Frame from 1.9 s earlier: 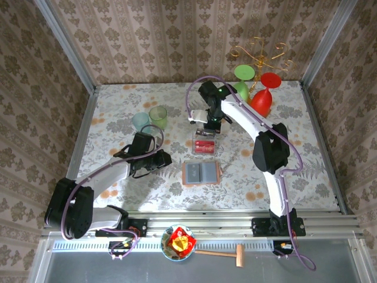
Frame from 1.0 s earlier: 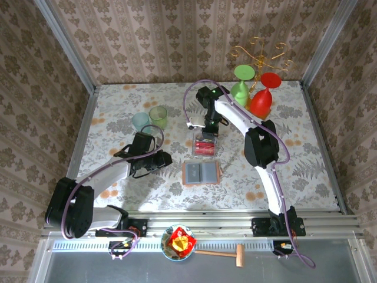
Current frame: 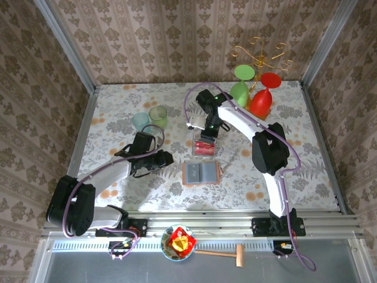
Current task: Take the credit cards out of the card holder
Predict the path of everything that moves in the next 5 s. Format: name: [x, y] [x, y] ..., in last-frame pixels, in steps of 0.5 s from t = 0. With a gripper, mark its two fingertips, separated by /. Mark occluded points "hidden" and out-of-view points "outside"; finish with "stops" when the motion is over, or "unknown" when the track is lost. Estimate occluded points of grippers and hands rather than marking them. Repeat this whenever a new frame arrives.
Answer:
black credit card: [207, 140] [206, 139] [205, 139] [204, 137] [206, 135] [207, 133] [209, 132] [204, 142] [199, 157] [197, 161] [195, 165]
robot's left gripper: [169, 162]/[173, 161] [169, 162]/[173, 161] [169, 162]/[173, 161] [169, 162]/[173, 161] [169, 162]/[173, 161] [169, 162]/[173, 161] [169, 162]/[173, 160] [173, 163]/[177, 161] [179, 167]/[181, 166] [181, 174]/[181, 173] [182, 174]/[182, 174]
robot's right gripper: [206, 141]/[207, 136] [203, 142]/[204, 138] [203, 140]/[204, 138] [204, 135]/[204, 135] [203, 137]/[203, 137] [204, 139]/[204, 137] [207, 130]/[208, 126] [201, 140]/[205, 137] [199, 159]/[201, 158] [197, 164]/[199, 164] [195, 169]/[198, 169]

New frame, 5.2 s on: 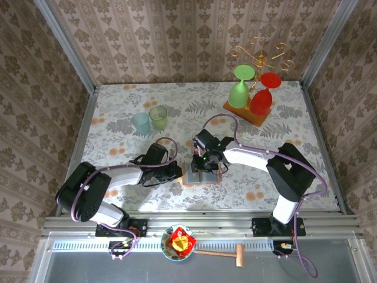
robot's left gripper: [183, 174]/[183, 174] [185, 172]/[185, 172] [184, 175]/[184, 175] [184, 176]/[184, 175] [184, 176]/[184, 176] [184, 176]/[184, 176] [184, 176]/[184, 176] [184, 176]/[184, 176] [184, 174]/[184, 173] [189, 170]/[192, 168] [190, 173]/[194, 171]

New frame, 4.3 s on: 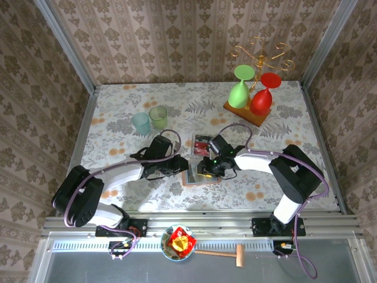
robot's left gripper: [187, 168]/[189, 167] [190, 172]/[194, 170] [191, 173]/[194, 172] [192, 172]/[196, 170] [196, 166]/[202, 164] [205, 165]/[211, 163] [206, 166]/[213, 164] [206, 167]/[213, 165] [202, 166]/[209, 164] [187, 170]/[193, 167] [184, 172]/[189, 169]
robot's right gripper: [199, 172]/[204, 174] [198, 171]/[202, 173] [197, 170]/[201, 172] [198, 168]/[203, 170] [208, 162]/[213, 164] [215, 159]/[220, 162] [216, 160]/[222, 163] [216, 162]/[222, 164] [214, 164]/[220, 167] [202, 166]/[207, 169] [195, 169]/[199, 170]

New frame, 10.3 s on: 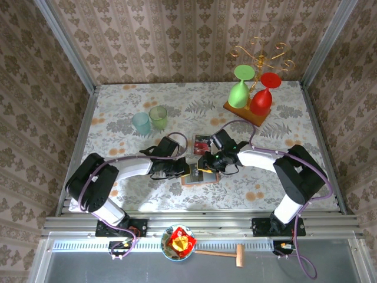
black credit card: [196, 173] [197, 173] [197, 173] [197, 173] [202, 171] [205, 170] [204, 169] [204, 169] [208, 168] [212, 166] [214, 162]
robot's right gripper: [199, 168]/[203, 169] [200, 170]/[204, 171] [199, 171]/[202, 172] [200, 171]/[201, 171] [208, 169]/[209, 169] [209, 167]/[209, 167] [205, 169]/[207, 169] [206, 169]/[207, 169] [208, 167]/[208, 167] [211, 163]/[211, 163] [217, 160]/[217, 160]

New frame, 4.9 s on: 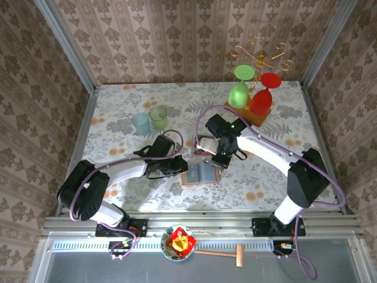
black credit card: [215, 165] [212, 154] [208, 142] [206, 136] [208, 137] [209, 140] [206, 151] [204, 155] [201, 158] [197, 162] [196, 166]
robot's left gripper: [186, 170]/[188, 169] [180, 172]/[181, 171] [177, 171]/[178, 171] [175, 171]/[176, 170] [174, 171]/[176, 170] [175, 170]/[176, 169] [176, 168]/[177, 168] [178, 169]/[179, 168] [180, 169]/[181, 169] [182, 173]/[182, 172] [182, 174]/[182, 174]
robot's right gripper: [217, 162]/[217, 162] [212, 142]/[212, 142] [208, 133]/[208, 133] [208, 133]/[208, 133] [208, 138]/[208, 136] [211, 134]/[212, 130] [204, 152]/[206, 148] [201, 150]/[205, 148] [198, 158]/[202, 158] [196, 166]/[200, 166] [194, 171]/[199, 171]

